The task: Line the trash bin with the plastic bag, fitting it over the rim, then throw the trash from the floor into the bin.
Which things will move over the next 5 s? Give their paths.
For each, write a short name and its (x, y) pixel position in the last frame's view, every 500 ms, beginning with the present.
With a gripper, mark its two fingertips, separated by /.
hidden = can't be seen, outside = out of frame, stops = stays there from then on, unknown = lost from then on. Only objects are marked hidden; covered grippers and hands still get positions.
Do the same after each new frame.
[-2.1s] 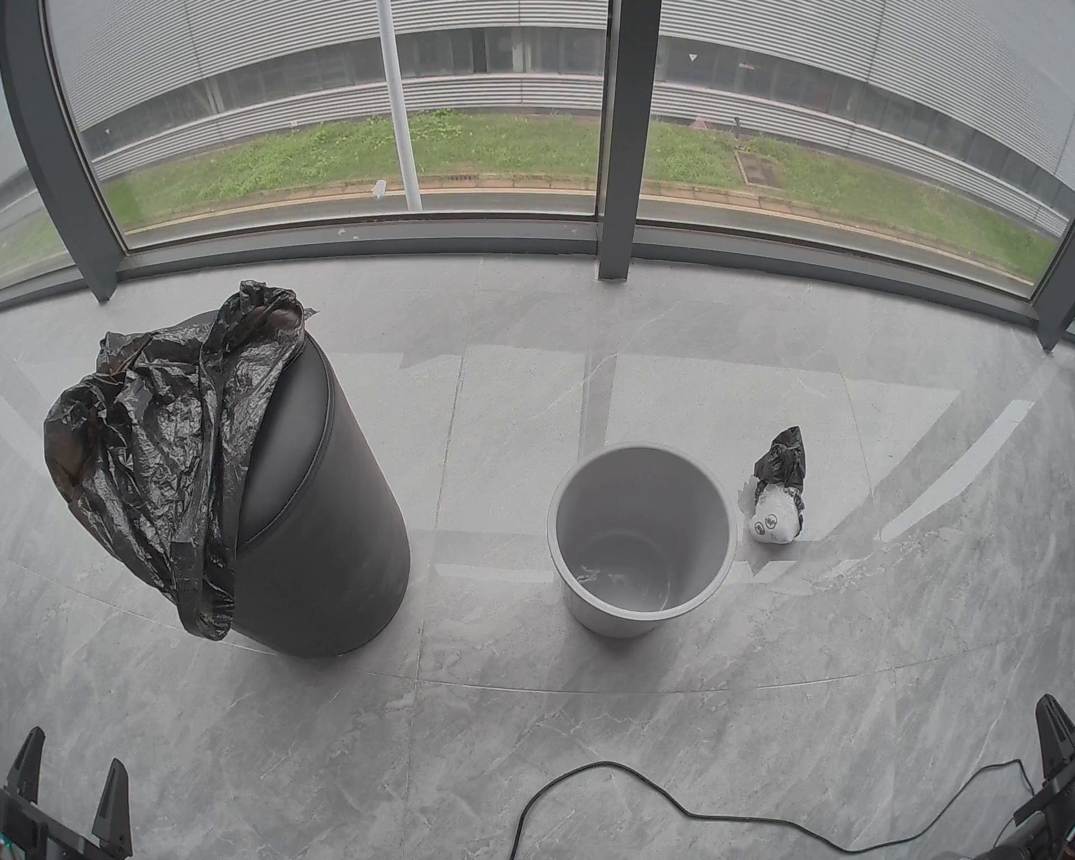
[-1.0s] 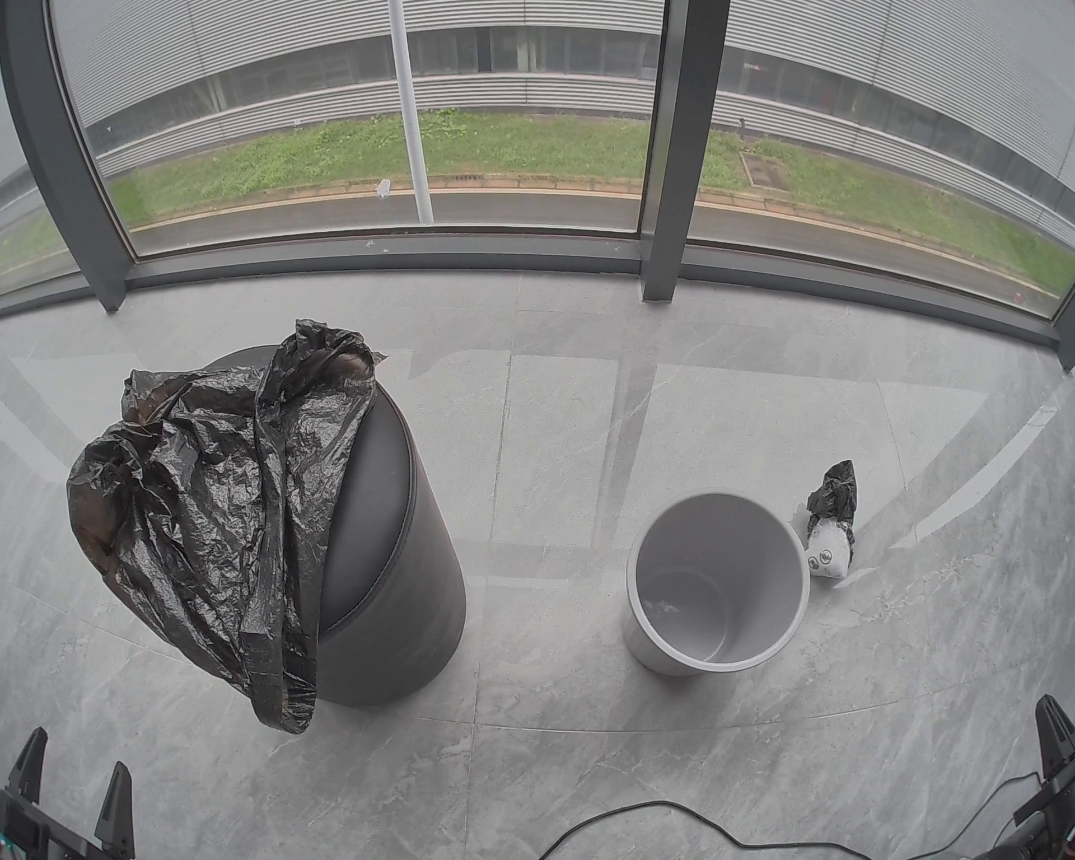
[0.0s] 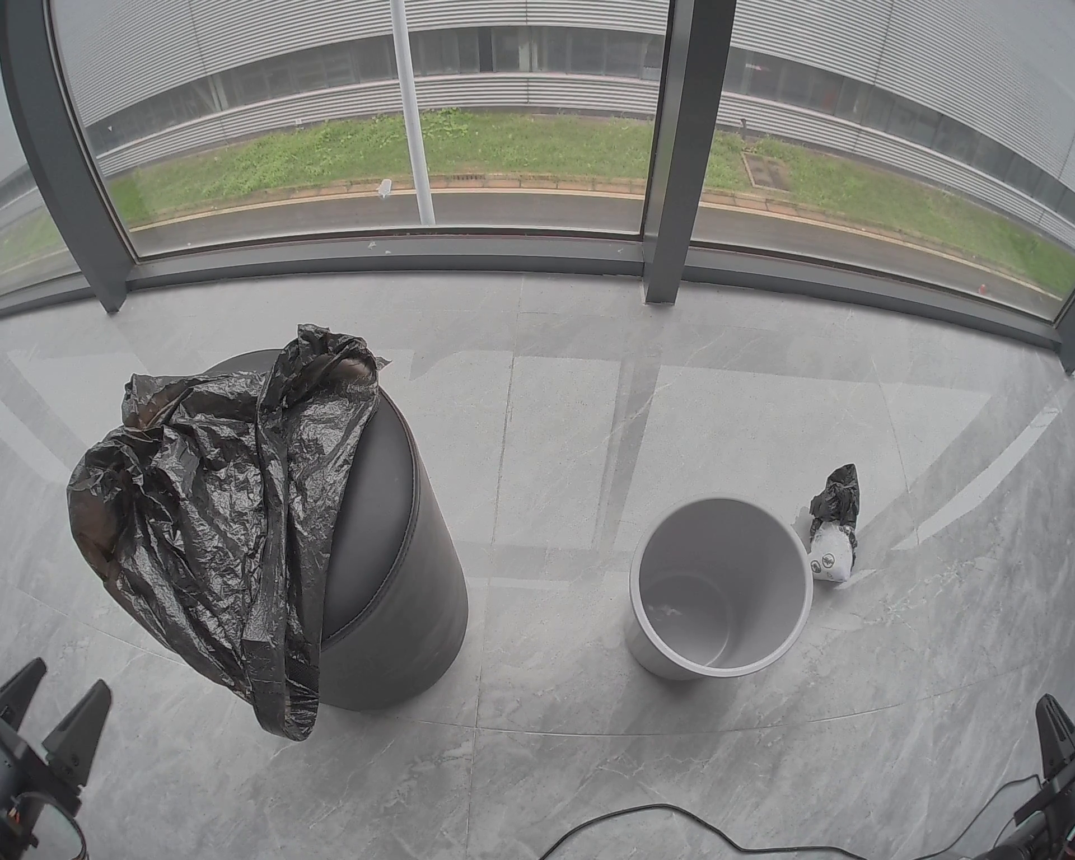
black plastic bag: (225, 514) (225, 514) (225, 514) (225, 514) (224, 504) (220, 455) (227, 425) (228, 425) (219, 473) (210, 520) (212, 539)
robot's left gripper: (42, 662)/(101, 686) (218, 724)/(302, 750) (246, 700)/(338, 704) (243, 687)/(329, 685) (281, 695)/(286, 695) (217, 581)/(221, 583) (174, 485)/(179, 488) (154, 470)/(159, 473) (101, 538)/(105, 542) (71, 627)/(75, 632) (91, 602)/(95, 607)
robot's right gripper: (1049, 697)/(1051, 696) (1049, 697)/(1051, 696) (1049, 697)/(1051, 696) (1049, 697)/(1051, 696) (1049, 697)/(1051, 696) (1044, 700)/(1046, 699) (1041, 660)/outside (989, 365)/(1030, 332) (574, 260)/(668, 229) (354, 427)/(445, 368) (358, 482)/(442, 417)

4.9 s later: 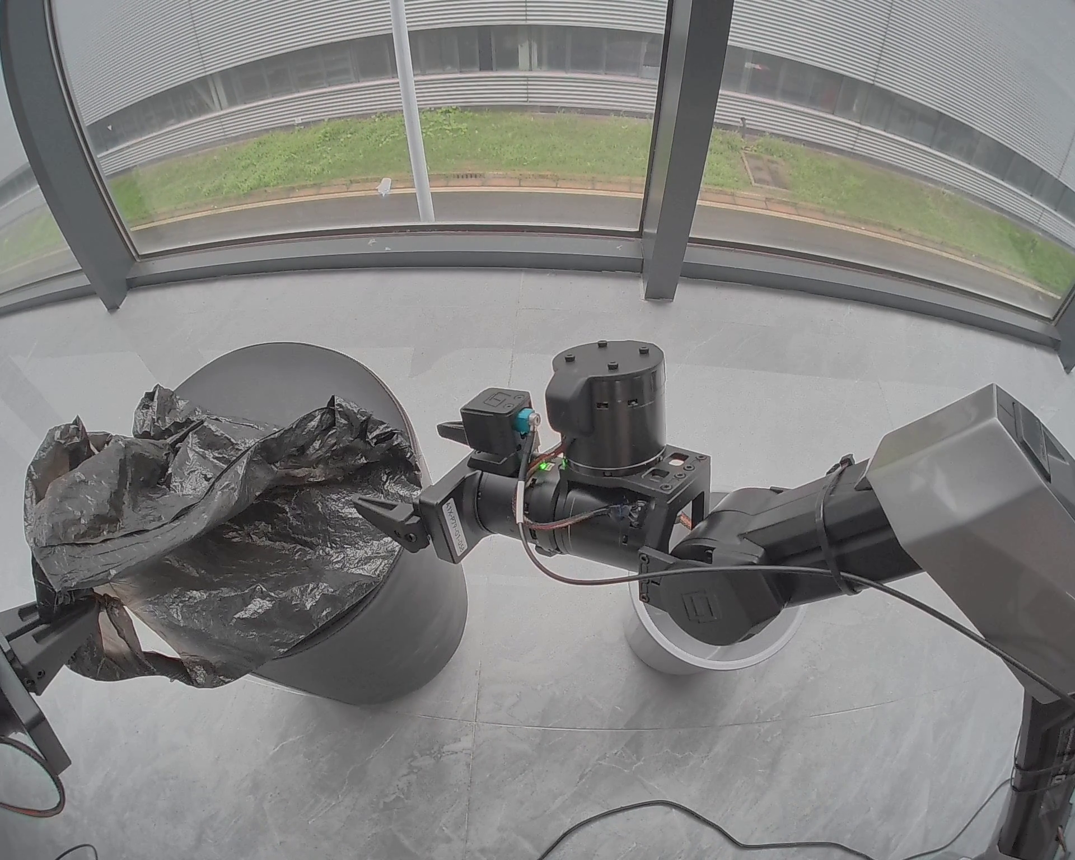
black plastic bag: (212, 539) (211, 542) (216, 547) (244, 542) (412, 491) (612, 472) (678, 534) (705, 582) (690, 574) (641, 549) (604, 529)
robot's left gripper: (88, 599)/(92, 605) (88, 611)/(93, 616) (107, 649)/(111, 655) (126, 653)/(130, 660) (209, 463)/(212, 464) (515, 383)/(520, 383) (582, 459)/(586, 459) (570, 539)/(574, 540) (568, 495)/(572, 496) (541, 510)/(544, 510) (510, 488)/(513, 488)
robot's right gripper: (358, 489)/(441, 423) (365, 468)/(448, 408) (373, 455)/(444, 399) (404, 424)/(408, 421) (548, 424)/(552, 421) (762, 455)/(766, 453) (797, 565)/(801, 562) (786, 591)/(789, 588) (770, 587)/(773, 584) (684, 550)/(687, 548) (593, 504)/(596, 503)

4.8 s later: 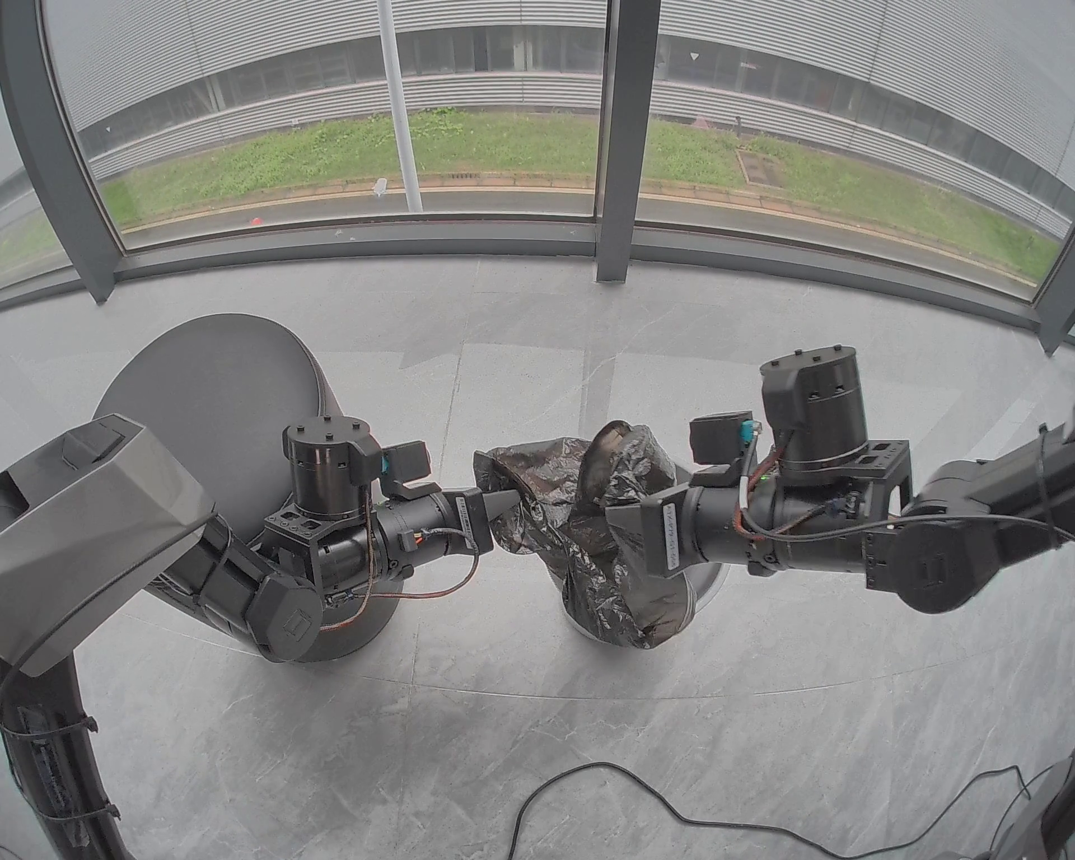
black plastic bag: (601, 526) (608, 534) (643, 541) (661, 547) (667, 545) (666, 541) (659, 538) (653, 536) (648, 536) (642, 536) (638, 532)
robot's left gripper: (515, 492)/(518, 492) (520, 503)/(523, 503) (566, 539)/(569, 540) (544, 554)/(547, 555) (580, 544)/(584, 545) (598, 505)/(601, 505) (598, 511)/(602, 512) (564, 526)/(568, 526) (566, 506)/(569, 506) (558, 497)/(562, 497) (555, 499)/(558, 498)
robot's right gripper: (612, 505)/(616, 503) (643, 513)/(646, 512) (734, 515)/(736, 514) (749, 512)/(751, 511) (759, 523)/(761, 522) (729, 539)/(785, 503) (679, 506)/(736, 461) (652, 451)/(714, 411) (644, 449)/(705, 411) (637, 494)/(698, 451) (611, 447)/(673, 407)

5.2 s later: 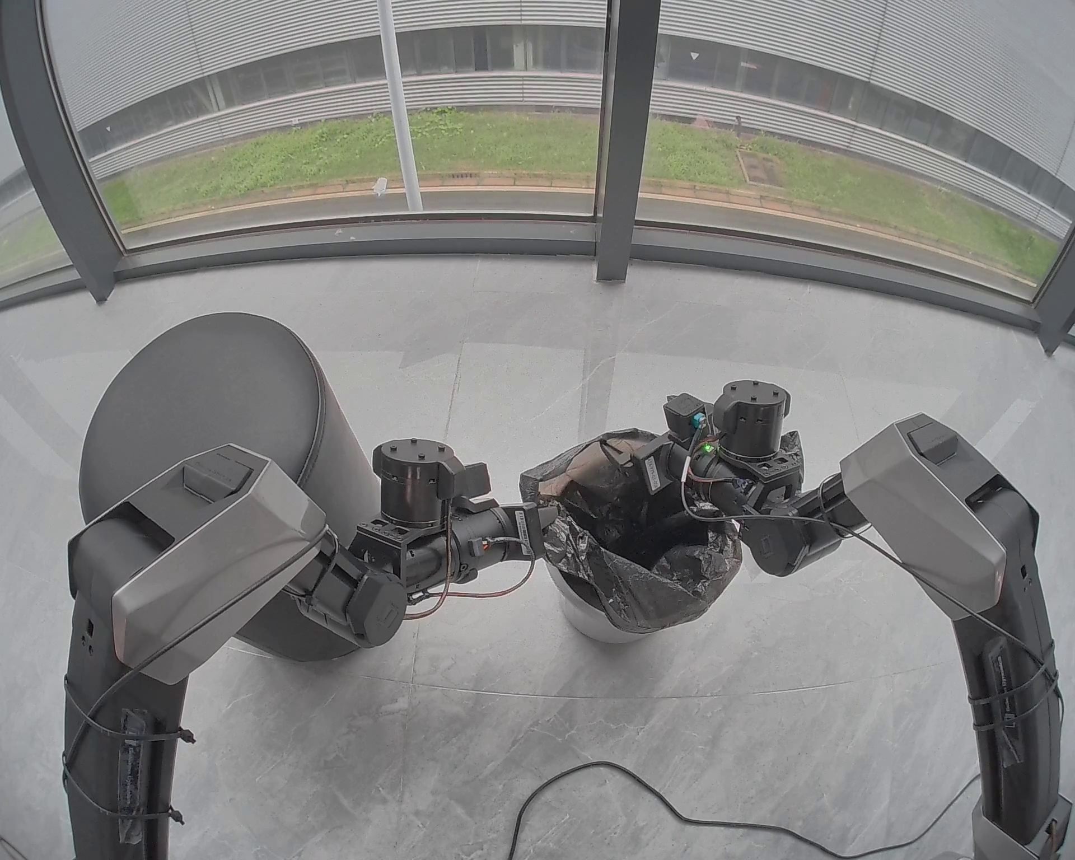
robot's left gripper: (553, 509)/(556, 508) (551, 514)/(555, 514) (503, 532)/(567, 528) (473, 542)/(540, 538) (453, 544)/(518, 539) (466, 515)/(529, 510) (464, 500)/(526, 495) (473, 538)/(532, 537) (461, 527)/(521, 526) (462, 536)/(521, 535) (467, 547)/(524, 547)
robot's right gripper: (607, 435)/(670, 397) (604, 449)/(667, 410) (606, 438)/(669, 400) (610, 457)/(672, 420) (644, 447)/(705, 417) (658, 420)/(720, 394) (680, 416)/(741, 393) (686, 436)/(746, 411) (662, 454)/(724, 425) (659, 423)/(721, 399) (659, 407)/(721, 383)

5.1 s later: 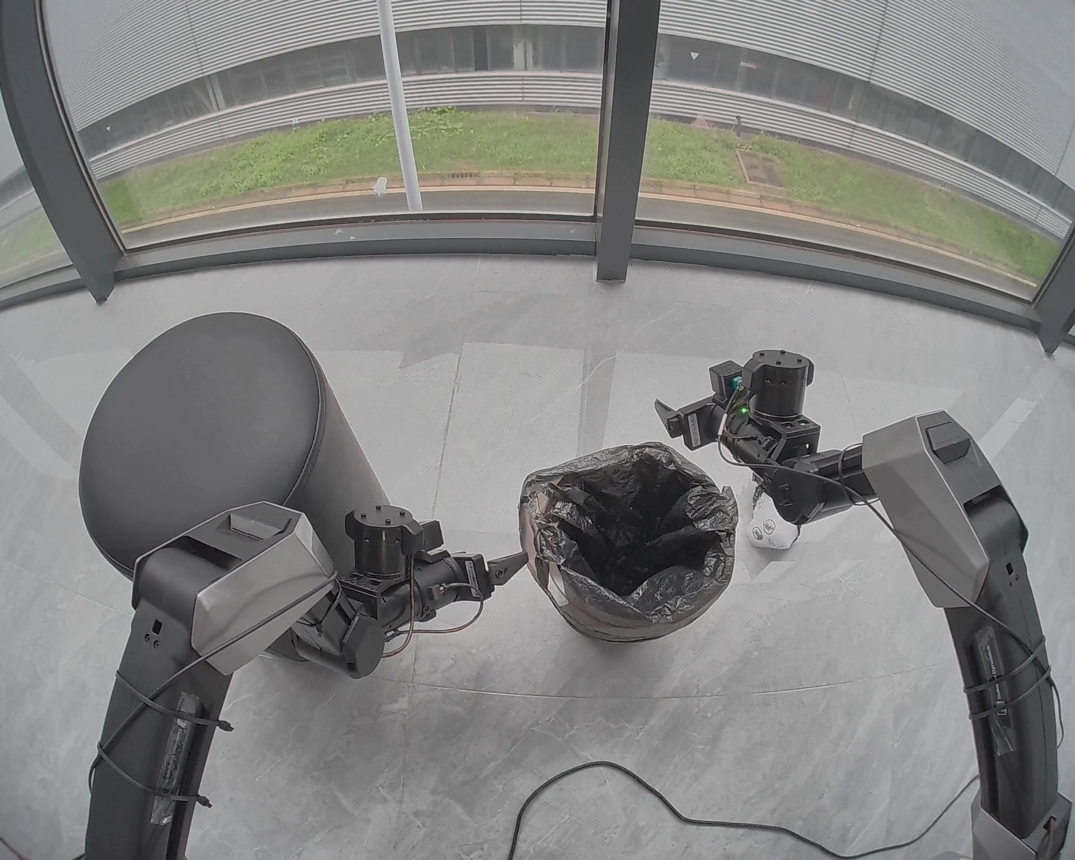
black plastic bag: (630, 539) (630, 541) (630, 541) (631, 542) (634, 543) (635, 544) (634, 543) (633, 543) (633, 543) (633, 543) (647, 557)
robot's left gripper: (469, 552)/(526, 552) (479, 567)/(534, 568) (463, 577)/(521, 576) (469, 558)/(527, 556) (486, 563)/(543, 560) (491, 575)/(547, 571) (477, 567)/(535, 561) (460, 547)/(522, 543) (425, 492)/(492, 478) (381, 475)/(449, 455) (384, 461)/(453, 451)
robot's right gripper: (660, 398)/(724, 374) (669, 388)/(735, 363) (668, 381)/(735, 355) (665, 375)/(734, 348) (664, 374)/(733, 346) (653, 376)/(724, 346) (667, 412)/(737, 379) (747, 472)/(812, 442) (796, 464)/(848, 440) (779, 668)/(823, 644) (767, 667)/(811, 644)

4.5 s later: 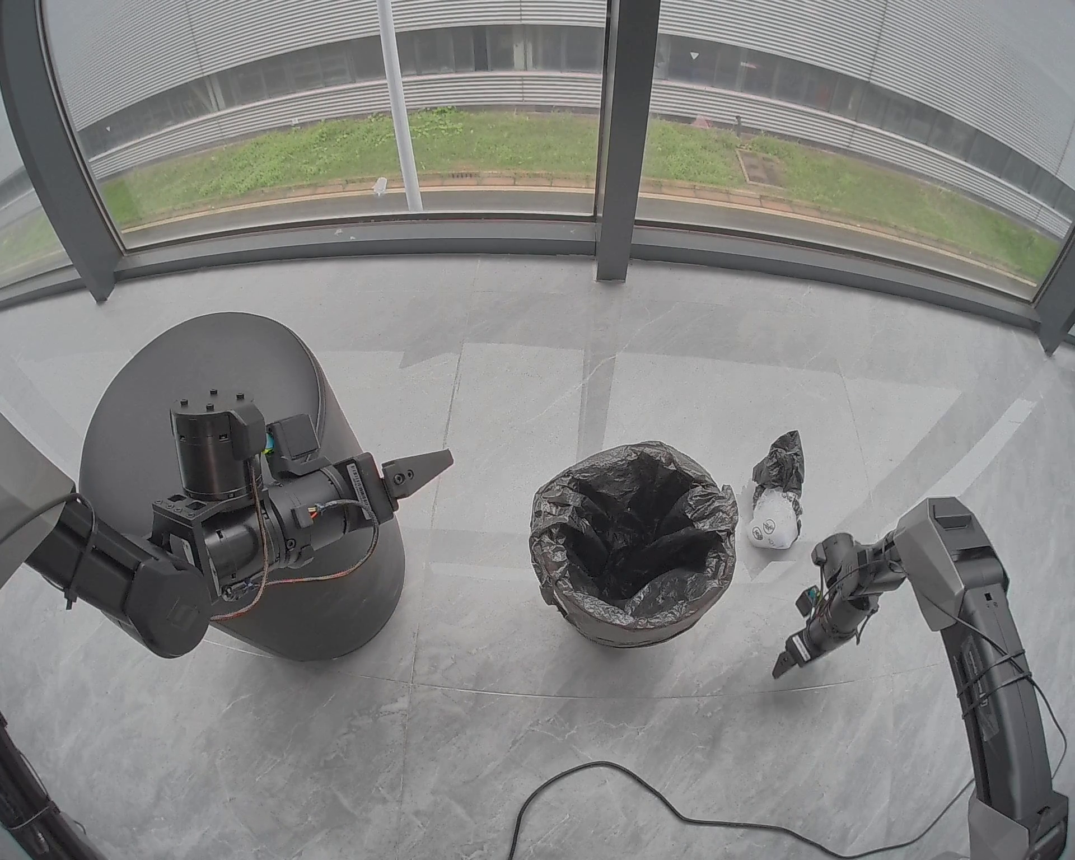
black plastic bag: (633, 543) (647, 557) (664, 576) (687, 612) (682, 621) (656, 649) (640, 669) (640, 670) (644, 658) (650, 638) (684, 620)
crumpled black and white trash: (776, 492) (786, 502) (799, 516) (816, 540) (815, 547) (807, 568) (804, 583) (812, 535) (784, 510) (731, 524) (714, 544)
robot's left gripper: (381, 475)/(449, 455) (384, 461)/(453, 451) (407, 483)/(481, 489) (409, 458)/(484, 470) (425, 488)/(503, 503) (460, 486)/(541, 503) (460, 487)/(541, 502) (454, 478)/(536, 488) (445, 465)/(527, 468) (456, 489)/(545, 499) (367, 401)/(448, 389)
robot's right gripper: (779, 668)/(823, 644) (767, 667)/(811, 644) (773, 593)/(819, 571) (789, 568)/(836, 544) (807, 564)/(852, 537) (802, 582)/(846, 556) (791, 603)/(833, 582) (816, 554)/(820, 552) (803, 494)/(808, 492) (734, 549)/(739, 546) (716, 565)/(720, 560)

